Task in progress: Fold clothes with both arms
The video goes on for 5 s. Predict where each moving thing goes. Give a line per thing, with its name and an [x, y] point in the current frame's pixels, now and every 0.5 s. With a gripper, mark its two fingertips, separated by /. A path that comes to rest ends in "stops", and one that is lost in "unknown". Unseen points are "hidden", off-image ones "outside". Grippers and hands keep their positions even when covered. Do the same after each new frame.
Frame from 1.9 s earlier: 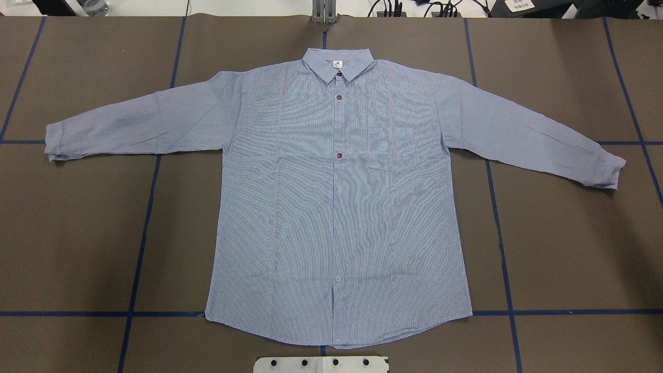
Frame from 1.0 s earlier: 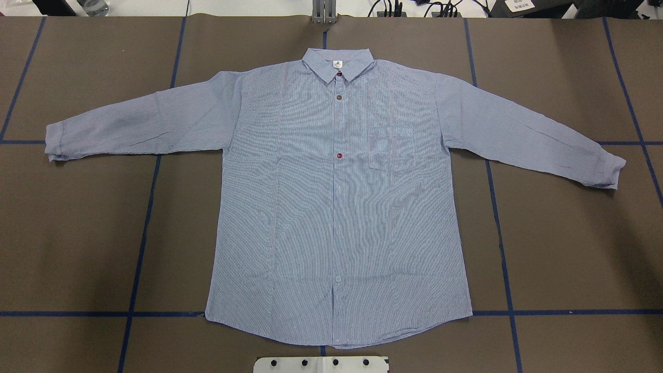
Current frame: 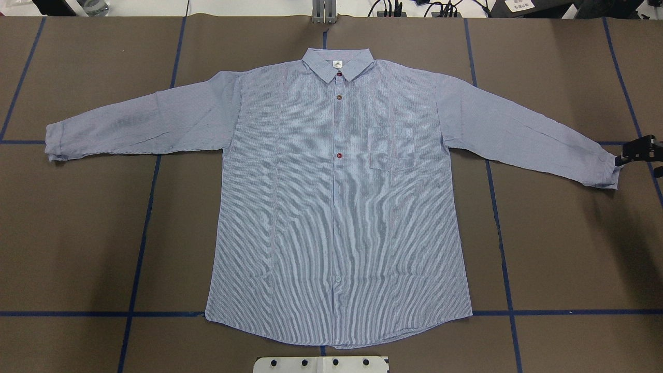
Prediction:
blue striped shirt: [338, 190] [338, 190] [338, 190] [338, 190] [338, 190] [338, 190] [337, 190] [336, 190] [333, 190] [326, 191] [318, 193]
robot's right gripper: [616, 163]/[652, 173] [597, 158]/[632, 173] [596, 162]/[630, 176] [596, 172]/[630, 188] [593, 177]/[624, 192] [592, 178]/[621, 192] [595, 181]/[611, 189] [600, 181]/[602, 182] [587, 161]/[588, 162] [526, 123]/[528, 123] [422, 110]/[424, 111]

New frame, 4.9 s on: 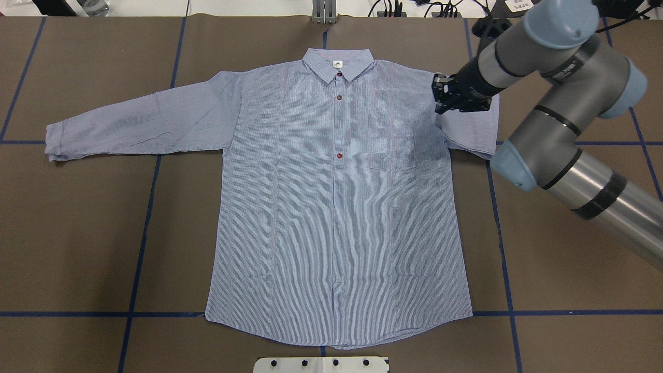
robot's left gripper: outside outside outside outside outside outside outside/[3, 124] [14, 128]/[45, 121] [37, 138]/[67, 129] [34, 147]/[61, 139] [39, 150]/[57, 145]
robot's right gripper: [434, 110]/[435, 110] [345, 108]/[347, 108] [303, 109]/[305, 110] [294, 113]/[296, 114] [270, 110]/[293, 116] [276, 113]/[314, 125] [322, 135]/[360, 148] [346, 135]/[383, 148] [355, 136]/[392, 149] stops

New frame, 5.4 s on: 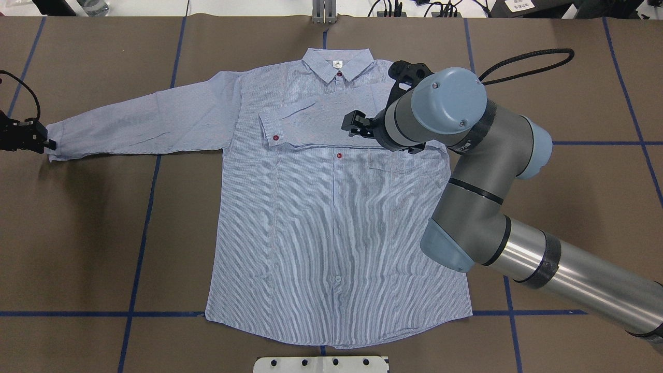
blue striped shirt: [313, 195] [313, 195] [313, 195] [313, 195] [314, 195] [319, 196] [326, 197] [335, 200] [340, 204] stops
robot's left gripper: [42, 150]/[54, 146] [44, 150]/[54, 147] [44, 150]/[53, 148] [47, 150]/[50, 149] [59, 144]/[59, 144] [99, 109]/[99, 109] [174, 64]/[174, 64] [278, 75]/[278, 74] [350, 93]/[350, 93] [377, 114]/[377, 114] [398, 137]/[398, 137]
robot's right gripper: [352, 133]/[390, 146] [351, 132]/[390, 145] [351, 130]/[389, 143] [352, 130]/[390, 143] [357, 125]/[395, 139] [390, 115]/[428, 131] [414, 105]/[452, 122] [478, 90]/[515, 109] [504, 88]/[541, 107] stops

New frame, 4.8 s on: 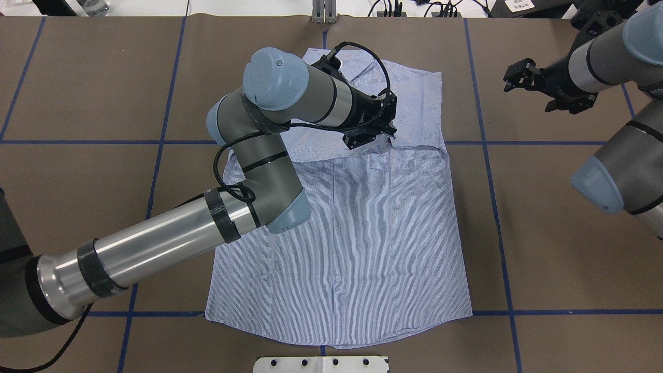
robot's left gripper: [391, 130]/[391, 130] [402, 143]/[403, 143] [413, 146]/[415, 144] [406, 154]/[432, 128] [357, 165]/[387, 135] [300, 177]/[332, 151] [278, 183]/[308, 158] stops
robot's right gripper: [507, 89]/[545, 107] [510, 89]/[547, 107] [510, 90]/[548, 108] [508, 91]/[546, 110] [483, 133]/[519, 156] [450, 217]/[485, 245] [451, 271]/[484, 300] [453, 281]/[478, 310] [453, 291]/[474, 316] [454, 297]/[473, 318] [458, 302]/[472, 317]

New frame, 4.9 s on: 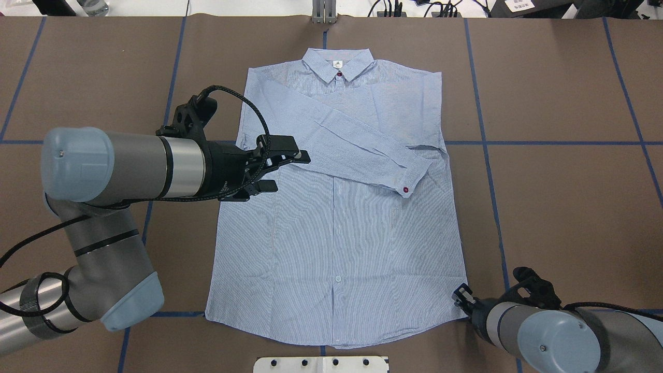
robot's left gripper: [277, 184]/[307, 159] [276, 185]/[306, 159] [256, 217]/[288, 190] [211, 276]/[246, 254] [194, 301]/[230, 281] [192, 312]/[222, 296] [198, 320]/[218, 309] [205, 318]/[212, 314] [208, 308]/[208, 308] [208, 312]/[208, 312] [216, 303]/[216, 303]
robot's right gripper: [458, 302]/[472, 317] [464, 311]/[465, 312] [461, 313]/[461, 313] [459, 313]/[460, 314] [459, 313]/[460, 314] [461, 313]/[461, 313] [463, 312]/[464, 313] [464, 312]/[464, 313] [468, 311]/[469, 312] [473, 314]/[473, 314] [476, 296]/[477, 297]

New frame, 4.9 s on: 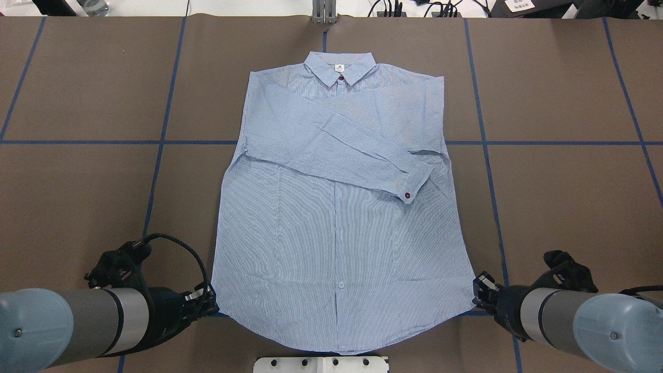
blue striped shirt: [342, 207] [343, 187] [342, 160] [341, 148] [342, 144] [341, 137] [340, 130] [340, 127] stops
robot's left gripper: [215, 306]/[215, 306] [216, 252]/[216, 251] [191, 200]/[191, 200] [197, 164]/[197, 164] [212, 128]/[212, 128] [219, 96]/[219, 96] [230, 67]/[230, 66] [236, 57]/[236, 57] stops
robot's right gripper: [476, 302]/[477, 302] [480, 254]/[480, 254] [492, 219]/[492, 219] [476, 178]/[476, 179] [472, 160]/[472, 161] [473, 130]/[474, 131] [471, 105]/[471, 106] [460, 90]/[460, 91] [453, 87]/[454, 87] stops

